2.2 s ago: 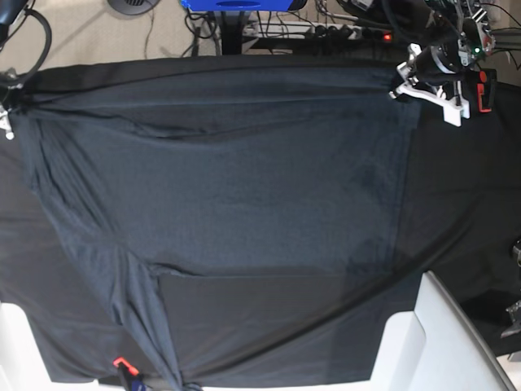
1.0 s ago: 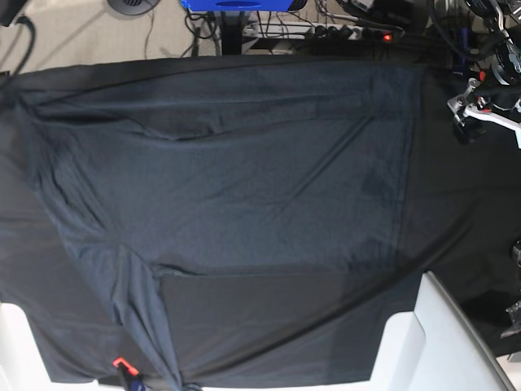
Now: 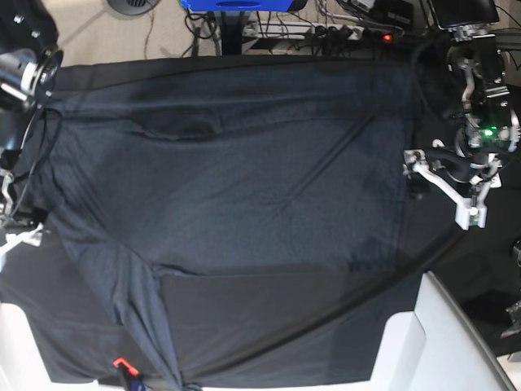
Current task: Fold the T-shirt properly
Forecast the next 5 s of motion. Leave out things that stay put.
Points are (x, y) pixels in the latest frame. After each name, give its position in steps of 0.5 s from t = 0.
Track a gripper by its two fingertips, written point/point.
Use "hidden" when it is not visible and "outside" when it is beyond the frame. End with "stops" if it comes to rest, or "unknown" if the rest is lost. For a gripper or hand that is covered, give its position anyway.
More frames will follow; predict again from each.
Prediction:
left gripper: (47, 231)/(44, 213) (66, 233)/(63, 217) (77, 242)/(73, 226) (76, 240)/(73, 228) (75, 238)/(73, 230) (75, 230)/(73, 226) (79, 197)/(77, 194) (86, 212)/(80, 200) (88, 232)/(78, 214) (89, 227)/(80, 209) (90, 221)/(83, 205)
right gripper: (406, 172)/(415, 195) (404, 171)/(415, 194) (405, 171)/(416, 195) (402, 170)/(412, 193) (398, 168)/(409, 192) (393, 171)/(405, 194) (388, 190)/(398, 210) (388, 197)/(397, 215) (391, 199)/(399, 216) (394, 196)/(402, 213) (397, 192)/(406, 209)

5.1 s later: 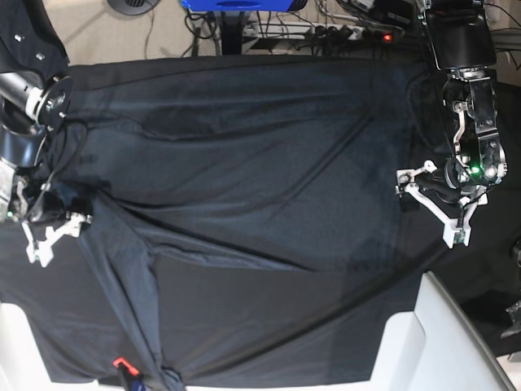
dark blue long-sleeved T-shirt: (219, 177) (219, 177) (219, 177) (218, 177) (218, 175) (217, 172) (216, 169) stops
left gripper: (90, 220)/(83, 204) (90, 221)/(83, 205) (89, 224)/(82, 211) (85, 230)/(83, 225) (87, 230)/(85, 227) stops
right gripper: (398, 191)/(406, 209) (398, 191)/(406, 209) (397, 205)/(404, 222) (394, 238)/(400, 255) (387, 222)/(391, 230) (379, 194)/(380, 191) (395, 201)/(399, 204) (408, 222)/(418, 228) (397, 230)/(406, 230) (386, 237)/(395, 231) (377, 243)/(380, 239)

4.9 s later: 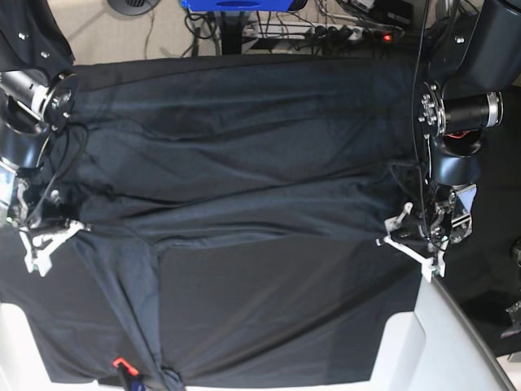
dark blue long-sleeved T-shirt: (215, 167) (216, 169) (217, 172) (218, 175) (218, 176) (217, 174) (215, 170) (214, 167) (212, 164) (210, 158) (210, 152)
left gripper: (90, 229)/(88, 226) (88, 235)/(87, 231) (87, 242)/(85, 239) (95, 252)/(93, 249) (101, 255)/(99, 252) (101, 248)/(100, 245) (99, 236)/(97, 233) (97, 224)/(95, 221) (96, 220)/(94, 216) (92, 197)/(91, 194) (90, 177)/(88, 174)
right gripper: (378, 243)/(386, 232) (376, 254)/(379, 250) (374, 268)/(377, 264) (376, 275)/(377, 271) (377, 277)/(379, 273) (379, 265)/(381, 261) (381, 245)/(383, 241) (384, 226)/(385, 221) (383, 205)/(384, 201) (380, 180)/(381, 176) (379, 159)/(380, 155)

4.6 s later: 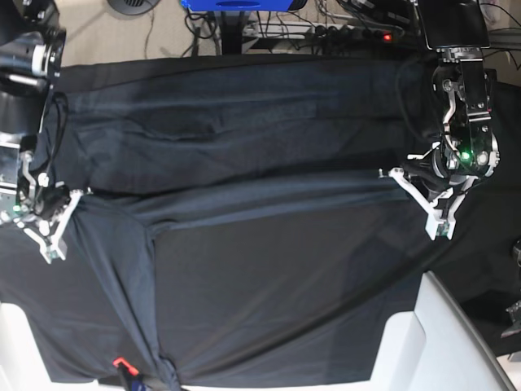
left gripper: (91, 192)/(90, 189) (90, 173)/(88, 170) (95, 163)/(94, 160) (95, 159)/(92, 157) (83, 170)/(78, 163) (74, 182)/(69, 176) (75, 190)/(72, 186) (76, 195)/(73, 191) (70, 211)/(68, 207) (62, 223)/(59, 218) (63, 204)/(60, 200)
right gripper: (379, 174)/(381, 170) (379, 156)/(380, 152) (379, 142)/(380, 138) (378, 137)/(380, 133) (378, 136)/(379, 132) stops

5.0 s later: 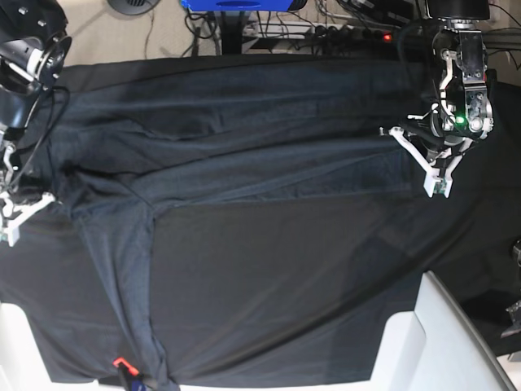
left gripper: (63, 204)/(60, 200) (69, 202)/(67, 199) (72, 202)/(69, 198) (62, 205)/(59, 201) (60, 216)/(53, 204) (75, 230)/(67, 215) (101, 247)/(95, 230) (109, 239)/(104, 223) (106, 239)/(103, 233) (90, 243)/(88, 239) (90, 244)/(88, 241)
right gripper: (380, 133)/(382, 129) (381, 133)/(382, 129) (381, 133)/(383, 129) (381, 133)/(383, 129) (380, 133)/(382, 129) (380, 133)/(382, 129) (379, 133)/(381, 129) (380, 133)/(382, 129) (380, 133)/(381, 129) (380, 142)/(382, 138) (382, 156)/(384, 152)

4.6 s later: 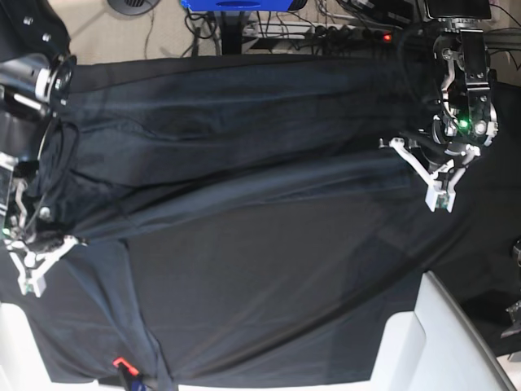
dark blue long-sleeved T-shirt: (208, 153) (208, 155) (209, 157) (210, 157) (212, 149) (213, 142) (214, 137) stops
left gripper: (86, 244)/(85, 240) (91, 244)/(89, 241) (96, 245)/(94, 242) (98, 238)/(97, 234) (94, 196)/(93, 193) (95, 158)/(93, 154) (99, 126)/(98, 123) (93, 126)/(91, 123) (99, 128)/(95, 125) (93, 130)/(86, 127) (87, 131)/(77, 129)
right gripper: (380, 144)/(382, 140) (383, 159)/(385, 155) (386, 174)/(388, 170) (388, 182)/(390, 178) (388, 161)/(389, 157) (393, 141)/(394, 137) (391, 121)/(392, 117) (387, 93)/(388, 89) (368, 73)/(370, 70) (373, 75)/(378, 71) (379, 76)/(385, 73)

